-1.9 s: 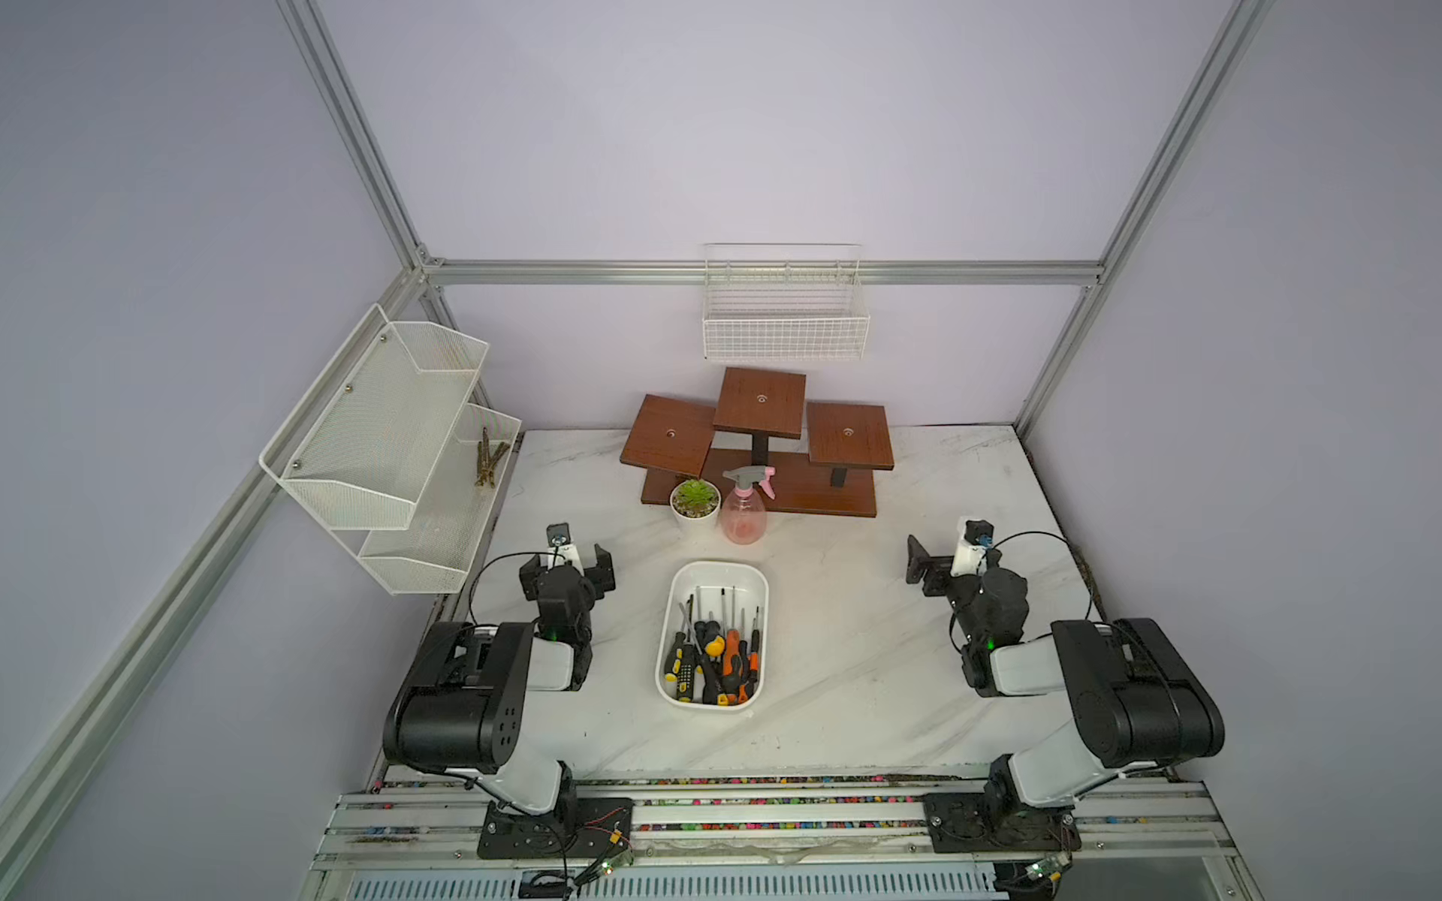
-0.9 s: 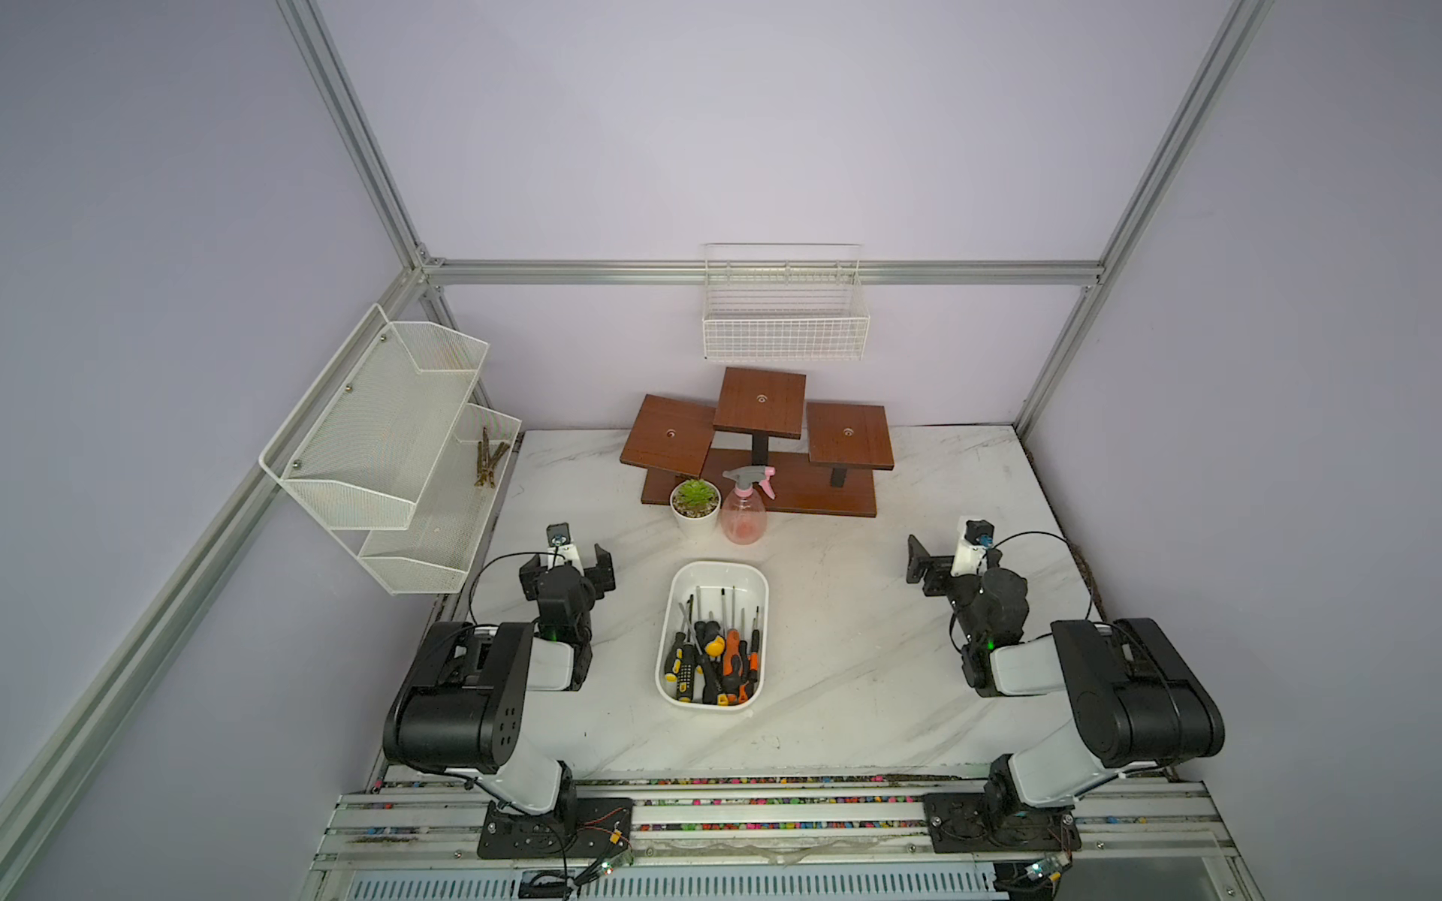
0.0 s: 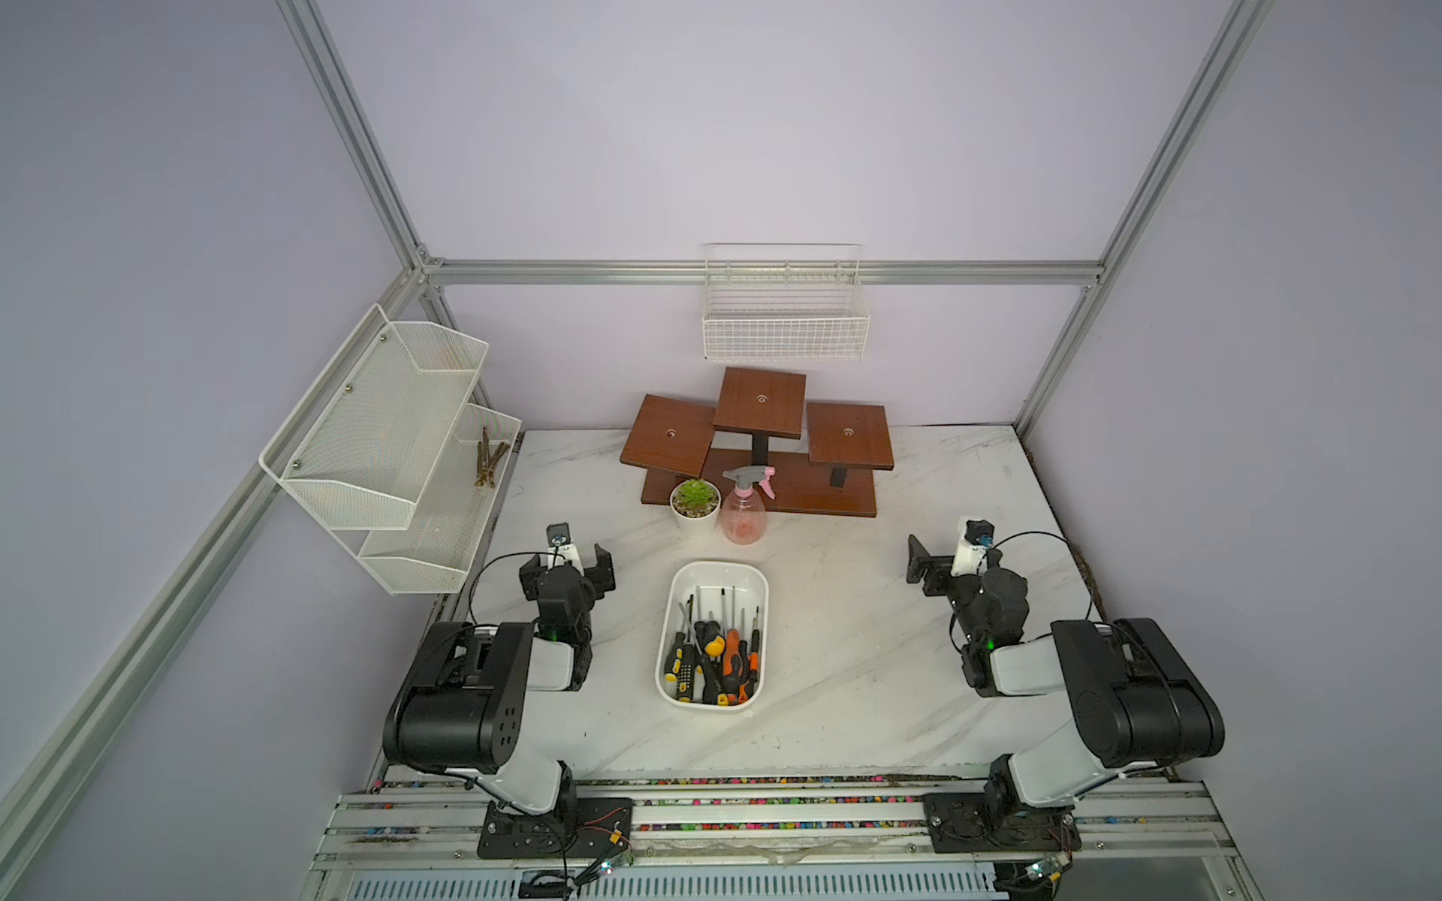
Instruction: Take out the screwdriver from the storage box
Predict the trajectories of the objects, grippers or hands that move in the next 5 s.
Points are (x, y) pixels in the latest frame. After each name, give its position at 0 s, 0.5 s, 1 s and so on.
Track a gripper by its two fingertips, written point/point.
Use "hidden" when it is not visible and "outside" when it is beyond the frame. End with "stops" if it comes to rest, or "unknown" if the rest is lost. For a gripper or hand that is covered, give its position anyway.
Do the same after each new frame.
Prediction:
white storage box: (712, 635) (712, 635) (712, 635) (712, 635) (712, 635) (712, 635) (711, 635) (710, 633) (724, 624) (739, 617) (759, 617)
long orange-handled screwdriver: (730, 642) (730, 642) (730, 642) (730, 642) (730, 642) (730, 642) (730, 642) (730, 642) (741, 631) (755, 622) (777, 623)
stubby black and yellow screwdriver: (712, 637) (712, 637) (712, 637) (712, 637) (712, 637) (712, 637) (712, 637) (712, 637) (723, 626) (737, 617) (759, 615)
long black-handled screwdriver: (705, 660) (705, 660) (705, 660) (705, 660) (705, 660) (705, 660) (705, 660) (705, 660) (719, 650) (734, 642) (753, 642)
robot's left gripper: (541, 556)/(597, 548) (541, 556)/(597, 548) (541, 558)/(596, 549) (535, 515)/(598, 503) (600, 577)/(660, 563) (637, 610)/(682, 604) (650, 593)/(682, 588) (669, 589)/(681, 587) (676, 585)/(680, 584) (692, 575)/(695, 574) (712, 565)/(715, 565)
robot's right gripper: (909, 539)/(960, 535) (910, 538)/(960, 536) (914, 537)/(966, 536) (945, 508)/(1001, 516) (860, 554)/(910, 546) (823, 597)/(869, 584) (822, 601)/(863, 589) (820, 598)/(860, 587) (818, 589)/(859, 577) (821, 597)/(862, 583) (800, 615)/(843, 599)

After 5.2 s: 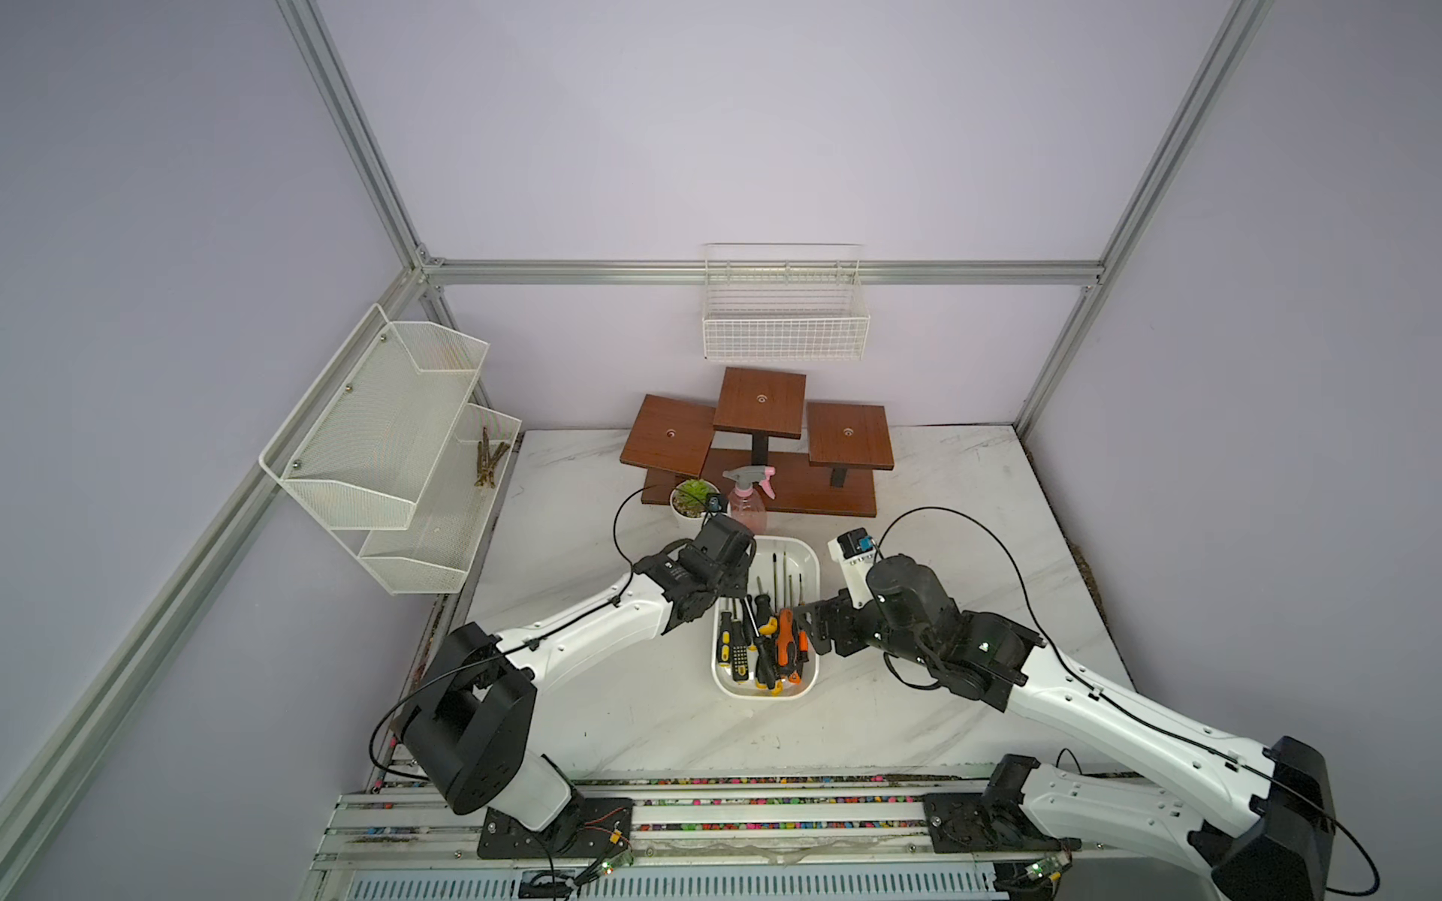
stubby black and yellow screwdriver: (766, 615) (759, 613) (755, 628) (750, 629) stops
long black-handled screwdriver: (759, 642) (755, 640) (743, 642) (736, 640) stops
robot's left gripper: (723, 562)/(726, 562) (709, 561)/(713, 561) (700, 565)/(704, 565) (696, 566)/(699, 566) stops
robot's right gripper: (794, 613)/(836, 596) (763, 633)/(801, 617) (756, 634)/(787, 622) (763, 637)/(782, 630) (750, 626)/(768, 619) (749, 633)/(771, 622) (749, 633)/(768, 624) (754, 624)/(766, 620) (745, 622)/(761, 616) (748, 622)/(758, 618) (749, 607)/(759, 603)

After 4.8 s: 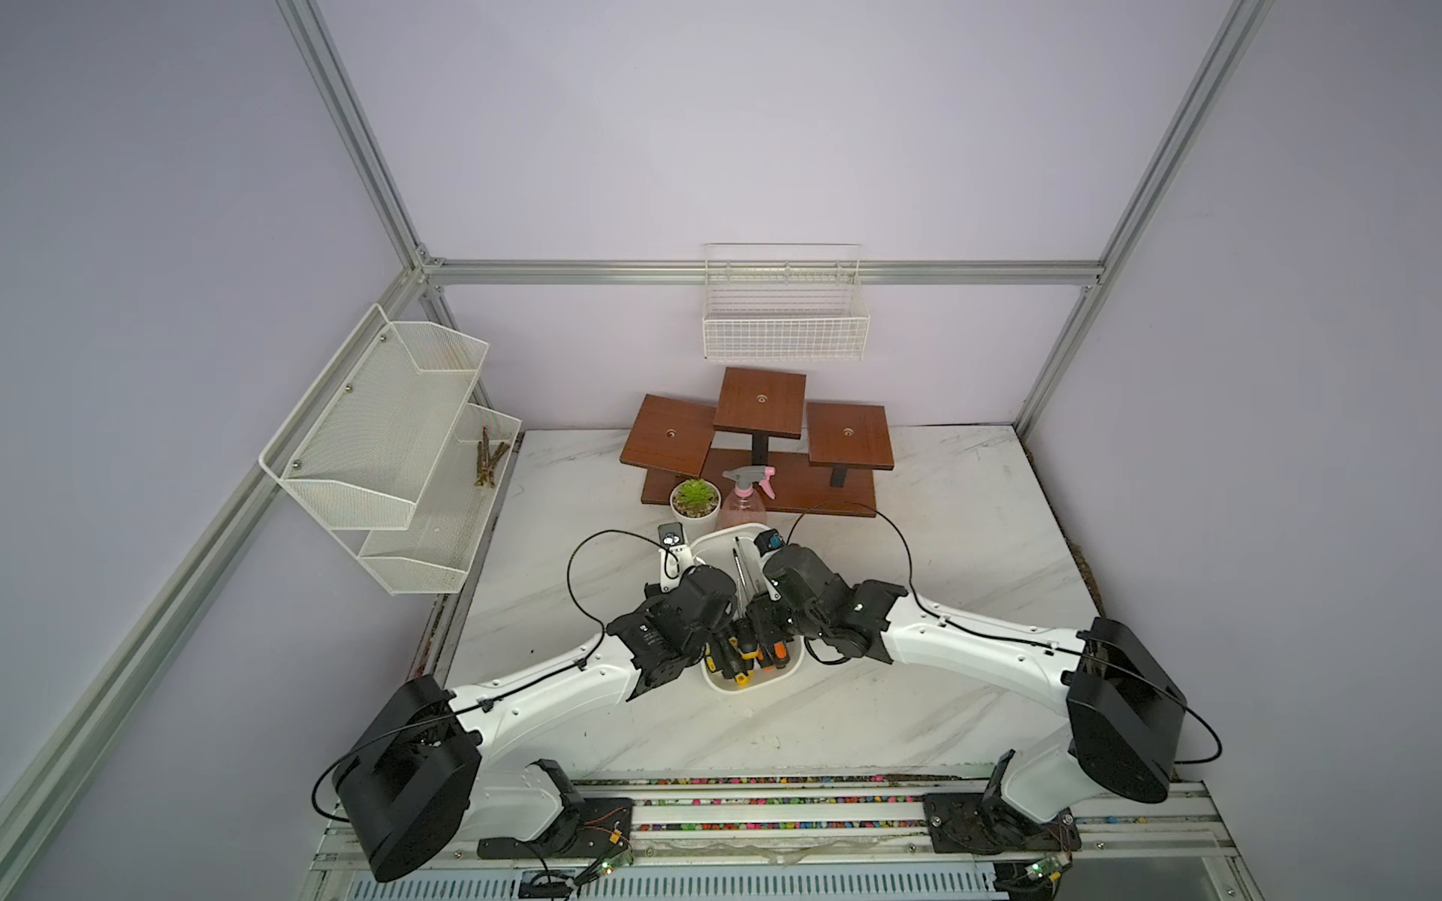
long orange-handled screwdriver: (766, 619) (780, 615) (847, 655) (822, 662) (811, 658) stops
robot's right gripper: (749, 610)/(759, 606) (761, 604)/(772, 600) (831, 643)/(842, 642) (808, 654)/(818, 654) (795, 649)/(806, 650) (795, 648)/(805, 648) (795, 647)/(806, 647) (793, 646)/(808, 647) (793, 646)/(809, 646) (790, 634)/(820, 636) (739, 609)/(770, 604)

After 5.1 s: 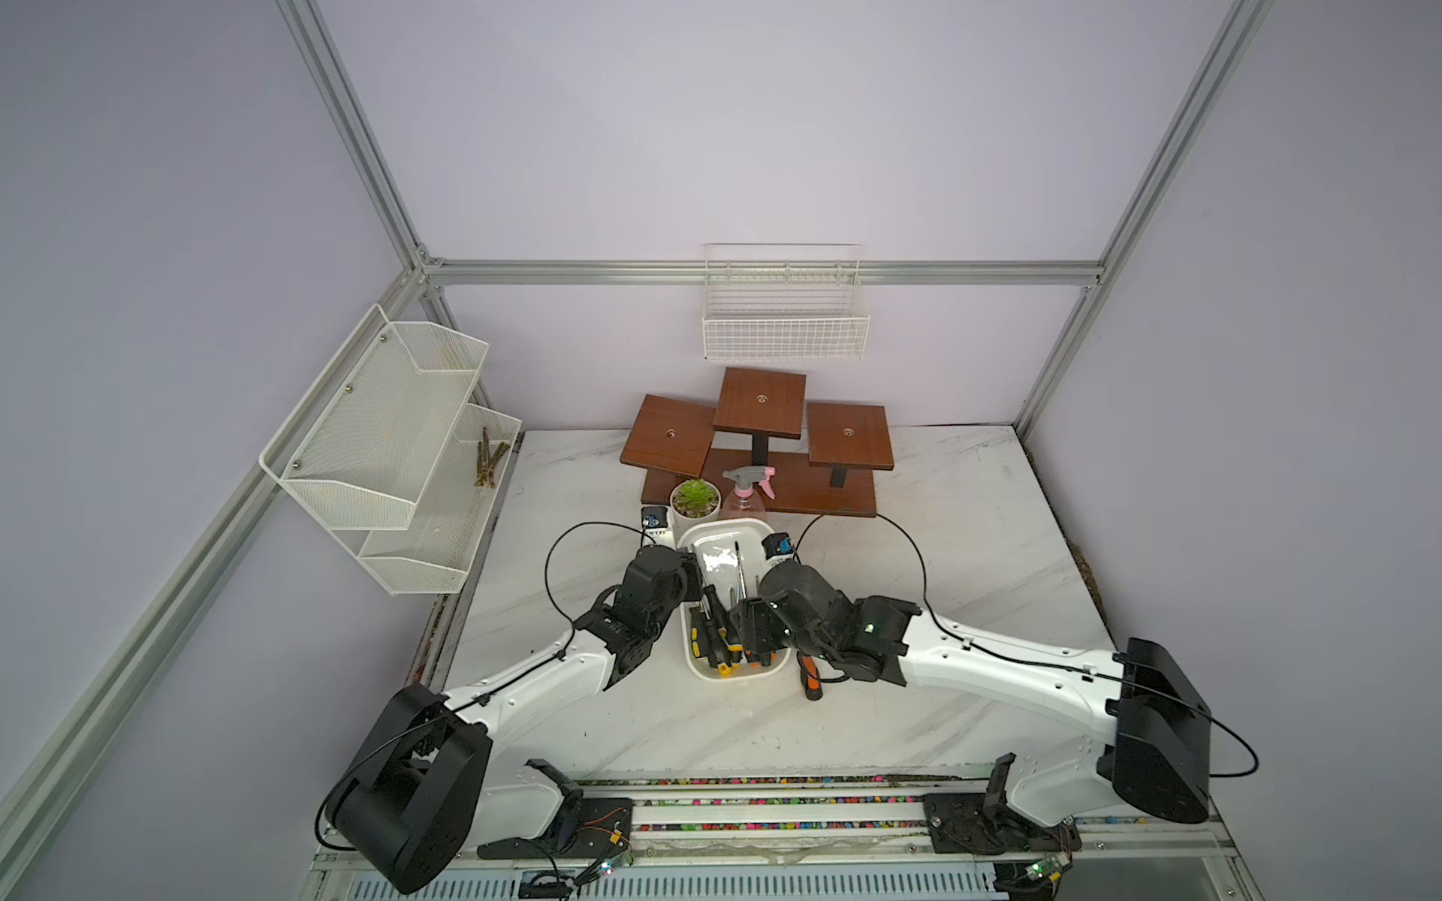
robot's right gripper: (732, 614)/(762, 608) (722, 625)/(750, 619) (722, 622)/(748, 617) (724, 616)/(742, 612) stops

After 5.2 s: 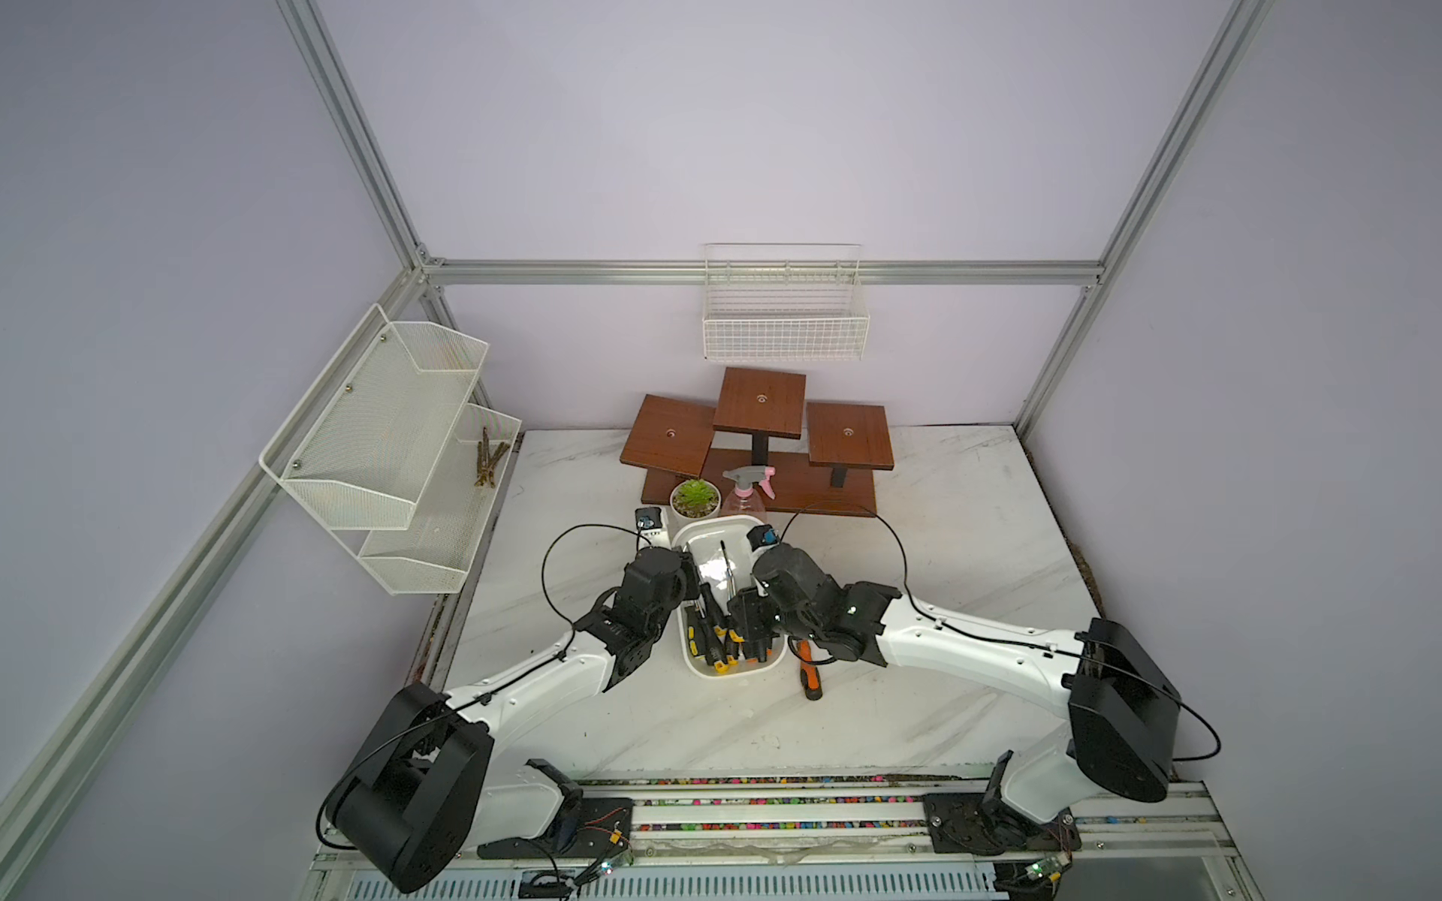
stubby black and yellow screwdriver: (750, 619) hidden hidden (839, 668) stops
robot's right gripper: (730, 605)/(742, 603) (784, 612)/(796, 609) (823, 637)/(835, 635) (828, 657)/(841, 654) (823, 663)/(835, 660) (822, 664)/(834, 662) (822, 661)/(833, 659) (820, 649)/(840, 646) (773, 605)/(794, 600) (715, 634)/(738, 627) (708, 647)/(730, 639)

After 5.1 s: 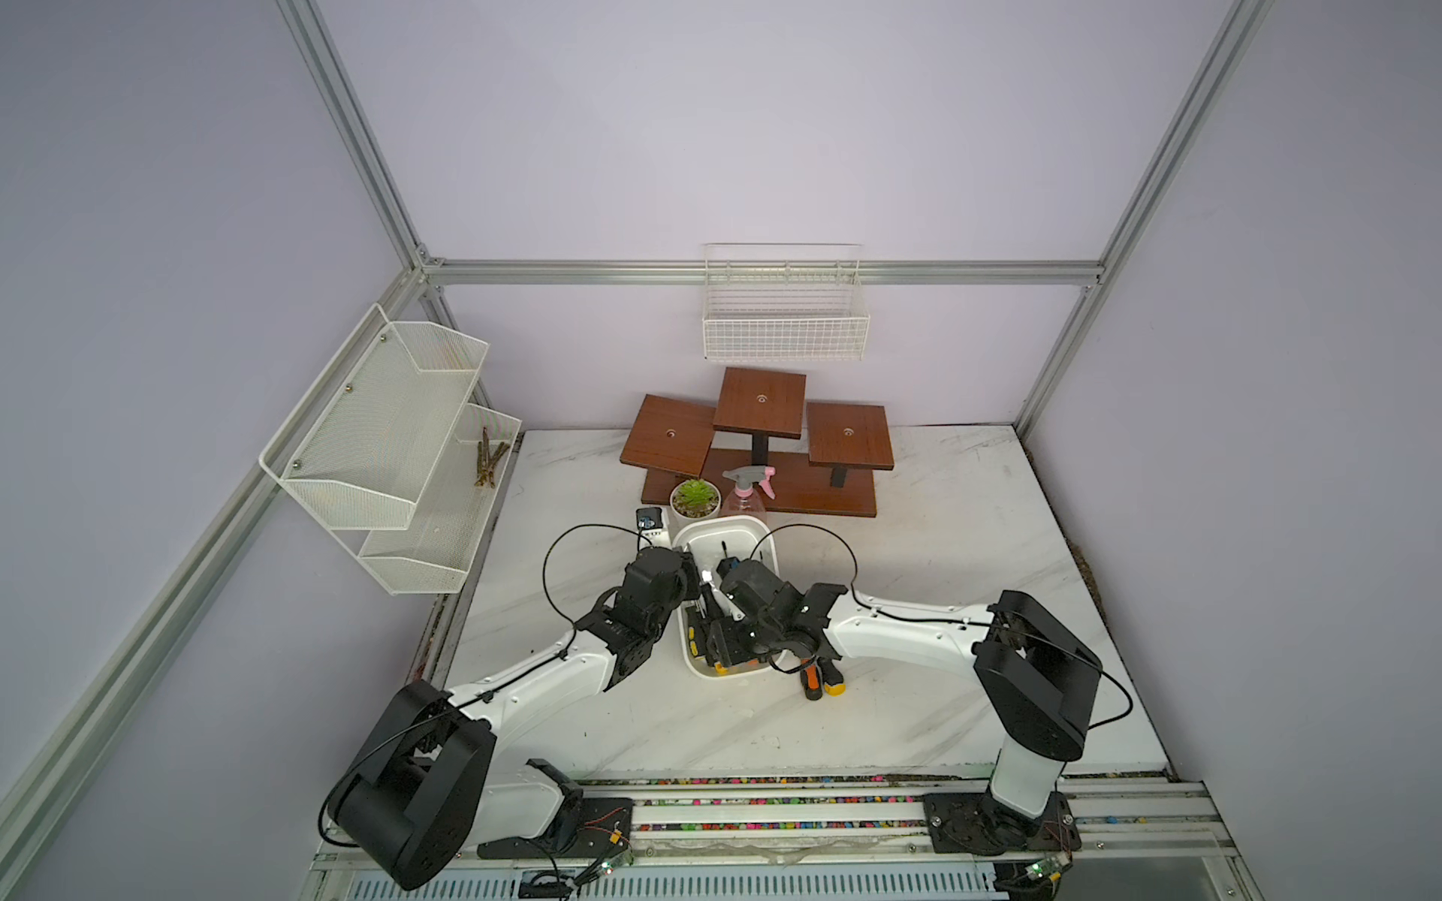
long black-handled screwdriver: (712, 628) (712, 628) (712, 628) (717, 624) (719, 624) (721, 624) (728, 620) (764, 618) (797, 625) (827, 636) (856, 646)
robot's right gripper: (707, 650)/(729, 642) (701, 659)/(722, 651) (704, 660)/(720, 654) (704, 650)/(721, 643) (706, 654)/(724, 647) (709, 651)/(722, 646) (714, 645)/(727, 640) (746, 633)/(759, 628) (814, 633)/(828, 631) (846, 651)/(860, 650) (849, 669)/(863, 667)

